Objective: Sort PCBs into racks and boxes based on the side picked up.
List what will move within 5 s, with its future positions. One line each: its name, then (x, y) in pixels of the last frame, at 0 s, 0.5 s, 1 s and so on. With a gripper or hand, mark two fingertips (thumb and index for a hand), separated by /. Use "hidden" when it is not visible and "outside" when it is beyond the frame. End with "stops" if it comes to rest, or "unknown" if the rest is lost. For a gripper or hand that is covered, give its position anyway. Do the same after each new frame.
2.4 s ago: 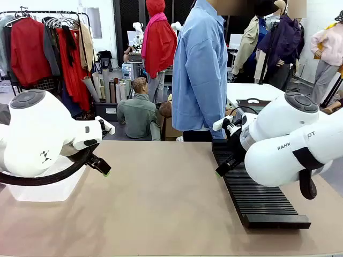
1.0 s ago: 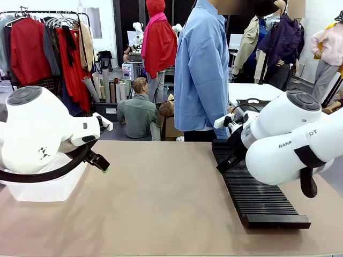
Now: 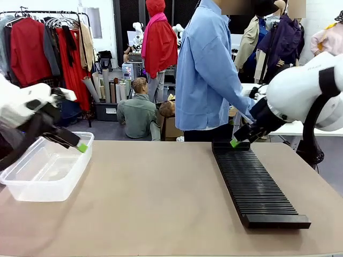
black tray: hidden hidden (244, 101) (225, 104) (185, 113) (154, 120) (154, 121) (158, 123) (162, 125) (163, 127) (160, 127)
green circuit board: hidden hidden (240, 104) (215, 106) (169, 114) (139, 121) (142, 119) (147, 117) (157, 109) (161, 122) (158, 123)
green circuit board: hidden hidden (243, 98) (228, 103) (194, 114) (166, 119) (165, 121) (169, 122) (174, 124) (174, 126) (171, 126)
hand on the left: outside outside (235, 105)/(235, 111) (196, 102)/(199, 111) (150, 106)/(146, 116) (151, 114)/(130, 118) (145, 116)/(134, 118) (148, 113)/(139, 115) (158, 101)/(150, 104) (161, 112)/(154, 115) (158, 114)/(151, 116)
hand on the right: outside outside (245, 89)/(243, 93) (245, 95)/(240, 99) (221, 108)/(217, 113) (193, 114)/(190, 120) (192, 114)/(189, 120) (196, 115)/(193, 121) (201, 117)/(198, 123) (200, 118)/(198, 125) (198, 118)/(195, 124)
robot's left gripper: (88, 153)/(73, 147) (64, 135)/(60, 138) (33, 133)/(36, 142) (19, 126)/(24, 138) (12, 123)/(18, 135) stops
robot's right gripper: (246, 148)/(230, 150) (257, 145)/(246, 138) (274, 132)/(270, 118) (278, 127)/(277, 111) stops

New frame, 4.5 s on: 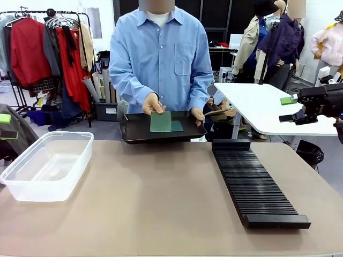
green circuit board: (161, 122) (158, 123) (157, 123) (157, 124) (156, 125) (157, 125) (156, 124) (154, 124) (151, 125) (148, 127) (148, 127)
hand on the left: (161, 112)/(154, 115) (158, 114)/(151, 116) (157, 114)/(151, 116) (157, 114)/(150, 117) (157, 115)/(150, 118) (158, 115)/(151, 118) (158, 115)/(150, 117) (155, 115)/(148, 117) (152, 116)/(145, 117) (150, 117)/(143, 118) (150, 117)/(143, 118)
robot's left gripper: (13, 123)/(18, 135) (13, 123)/(18, 135) (22, 115)/(28, 129) (45, 107)/(50, 121) (74, 111)/(75, 124) (96, 116)/(96, 129) (112, 114)/(112, 127) (123, 115)/(124, 129) (134, 120)/(135, 134) (141, 117)/(142, 131) (146, 121)/(145, 135)

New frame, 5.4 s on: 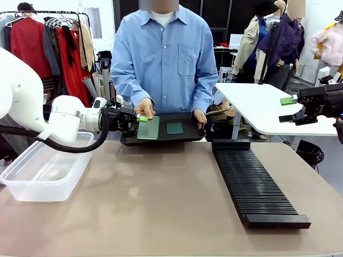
green circuit board: (148, 127) (148, 126) (148, 125) (148, 125) (148, 125) (148, 125) (148, 125) (147, 125) (139, 126) (113, 125) (89, 124)
hand on the left: (150, 118)/(143, 118) (150, 117)/(143, 118) (150, 117)/(143, 117) (150, 117)/(142, 117) (149, 115)/(141, 116) (135, 115)/(129, 120) (122, 117)/(120, 126) (124, 116)/(121, 125) (127, 117)/(123, 125) (128, 118)/(123, 124) (129, 119)/(124, 123)
robot's left gripper: (147, 123)/(147, 133) (149, 126)/(149, 129) (149, 128)/(149, 128) (149, 128)/(149, 129) (149, 128)/(149, 129) (149, 128)/(149, 129) (149, 128)/(149, 129) (149, 128)/(149, 129) (141, 128)/(141, 128) (116, 127)/(116, 127) (90, 124)/(90, 124)

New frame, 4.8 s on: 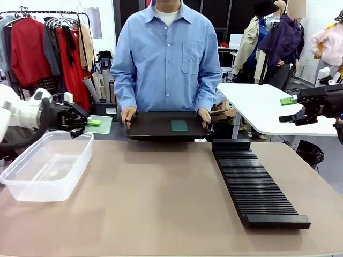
green circuit board: (98, 124) (83, 126) (72, 128) (64, 131) (62, 133) (62, 142) (62, 149) (63, 156) (63, 162) (63, 166) (62, 169)
hand on the right: (207, 120)/(204, 127) (206, 121)/(203, 127) (204, 121)/(201, 127) (202, 120)/(200, 127) (202, 119)/(199, 125) (202, 119)/(200, 125) (194, 117)/(196, 124) (183, 115)/(192, 122) (173, 112)/(187, 120) (173, 116)/(188, 121) (174, 118)/(189, 121)
robot's left gripper: (99, 126)/(99, 127) (78, 124)/(78, 124) (68, 129)/(68, 129) (68, 128)/(67, 129) (63, 131)/(63, 131) (64, 140)/(64, 141) (63, 146)/(62, 146) (66, 153)/(65, 154) (64, 160)/(64, 161) (65, 164)/(63, 164) (67, 160)/(56, 164)

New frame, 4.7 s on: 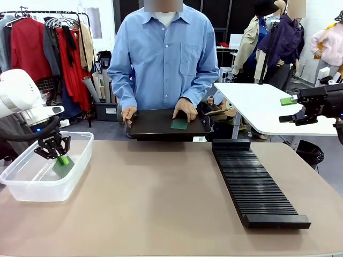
black tray: (168, 124) (169, 124) (168, 124) (167, 124) (166, 124) (165, 124) (165, 124) (166, 124) (164, 124) (161, 124) (158, 124)
green circuit board: (63, 167) (61, 171) (59, 173) stops
green circuit board: (180, 124) (180, 123) (180, 121) (179, 121) (178, 121) (178, 120) (179, 121) (180, 122) (177, 117) (173, 112) (166, 109)
hand on the left: (129, 118)/(125, 123) (129, 118)/(125, 123) (129, 118)/(125, 122) (128, 118)/(124, 122) (128, 117)/(123, 122) (127, 117)/(123, 122) (127, 117)/(123, 122) (128, 118)/(124, 123) (126, 118)/(122, 122) (124, 118)/(119, 121) (121, 118)/(116, 121)
hand on the right: (173, 118)/(189, 122) (174, 118)/(189, 121) (174, 118)/(188, 119) (175, 116)/(186, 117) (175, 115)/(185, 117) (174, 114)/(185, 116) (176, 114)/(185, 116) (177, 115)/(185, 116) (175, 110)/(182, 112) (172, 105)/(178, 107) (165, 102)/(172, 105)
robot's left gripper: (66, 163)/(61, 164) (67, 157)/(51, 162) (67, 150)/(43, 157) (67, 150)/(43, 157) (67, 150)/(43, 157) (67, 150)/(43, 157) (67, 150)/(43, 157) (69, 139)/(46, 148) (68, 116)/(55, 128) (68, 105)/(66, 118) (70, 102)/(70, 116)

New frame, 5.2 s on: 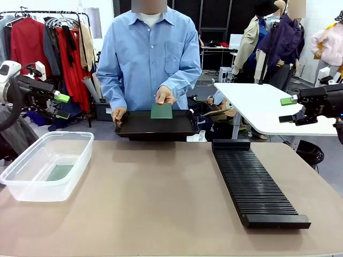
green circuit board: (161, 111) (160, 115) (161, 114) (160, 114) (160, 116) (160, 117) (159, 118) stops
hand on the left: (119, 118)/(114, 122) (117, 119)/(112, 122) (116, 119)/(111, 122) (117, 120)/(113, 123) (120, 120)/(115, 122) (123, 119)/(118, 122) (122, 120)/(118, 123) (121, 120)/(118, 124) (121, 121)/(118, 125) stops
hand on the right: (161, 103)/(168, 105) (159, 106)/(165, 108) (160, 105)/(166, 107) (159, 105)/(166, 107) (160, 106)/(167, 108) (161, 107)/(167, 109) (159, 109)/(166, 110) stops
robot's left gripper: (70, 103)/(69, 116) (70, 103)/(69, 116) (70, 103)/(69, 116) (78, 103)/(78, 116) (100, 102)/(100, 115) (115, 104)/(116, 117) (131, 107)/(131, 120) (144, 111)/(143, 123) (150, 113)/(150, 124) (153, 115)/(153, 125) (154, 116)/(155, 125)

